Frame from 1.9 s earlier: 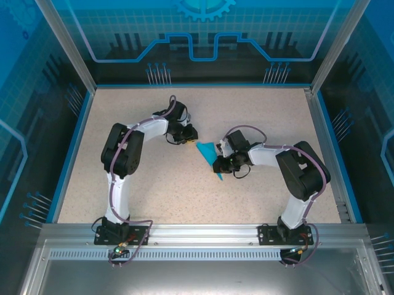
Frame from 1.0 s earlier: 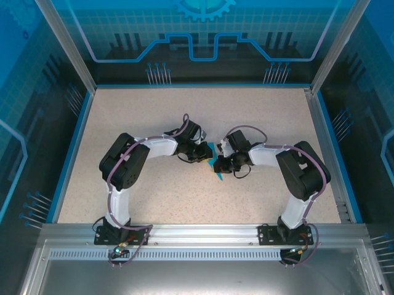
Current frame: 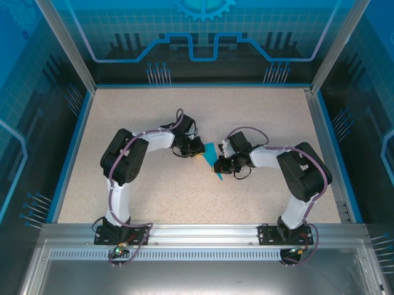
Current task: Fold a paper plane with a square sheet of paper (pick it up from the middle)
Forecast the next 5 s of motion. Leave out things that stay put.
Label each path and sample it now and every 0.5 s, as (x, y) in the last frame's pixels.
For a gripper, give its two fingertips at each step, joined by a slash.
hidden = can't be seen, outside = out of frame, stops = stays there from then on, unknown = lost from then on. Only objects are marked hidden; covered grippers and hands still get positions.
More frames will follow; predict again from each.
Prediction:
teal paper plane: (211, 156) (211, 157) (212, 158) (212, 159) (212, 159) (211, 159) (211, 160) (217, 157) (223, 154) stops
robot's left gripper: (201, 154)/(203, 153) (194, 144)/(196, 143) (183, 135)/(192, 132) (194, 147)/(210, 145) (201, 158)/(217, 157) (200, 163)/(208, 162) (206, 161)/(206, 161) (211, 141)/(211, 141) (220, 150)/(220, 150) (216, 154)/(216, 154) (216, 156)/(216, 156)
robot's right gripper: (215, 172)/(216, 172) (215, 172)/(215, 172) (210, 158)/(218, 159) (239, 149)/(258, 155) (247, 154)/(266, 161) (246, 155)/(265, 162) (246, 155)/(264, 162) (243, 149)/(261, 155) (229, 154)/(242, 158) (218, 152)/(228, 154) (219, 154)/(230, 156)

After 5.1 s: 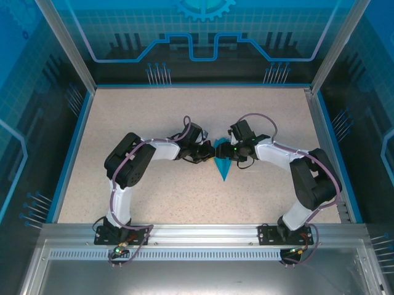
teal paper plane: (222, 156) (222, 156) (221, 156) (221, 156) (221, 157) (220, 157) (220, 157) (220, 157) (220, 156) (209, 140) (202, 134)
robot's left gripper: (215, 156)/(215, 156) (215, 156)/(215, 156) (215, 157)/(215, 157) (215, 157)/(215, 157) (215, 157)/(215, 157) (202, 155)/(207, 152) (174, 154)/(189, 147) (168, 156)/(184, 148) (167, 157)/(184, 149) (153, 158)/(171, 148) (146, 162)/(165, 152)
robot's right gripper: (219, 154)/(230, 156) (219, 158)/(232, 160) (218, 159)/(229, 161) (217, 162)/(225, 164) (220, 163)/(225, 163) (224, 164)/(224, 164) (221, 163)/(223, 163) (221, 164)/(223, 164) (221, 164)/(223, 164) (210, 143)/(211, 143) (202, 139)/(204, 139)

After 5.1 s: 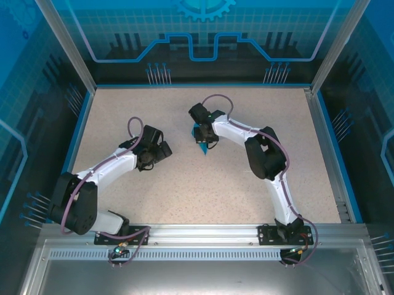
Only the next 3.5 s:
robot's left gripper: (146, 162)/(165, 152) (147, 163)/(165, 153) (145, 153)/(165, 143) (120, 144)/(141, 135) (118, 145)/(139, 141) (126, 138)/(146, 137) stops
robot's right gripper: (202, 140)/(205, 140) (201, 141)/(206, 141) (198, 119)/(217, 119) (259, 124)/(283, 128) (278, 146)/(300, 151) (264, 137)/(286, 138) (260, 137)/(282, 137) (258, 137)/(279, 136)

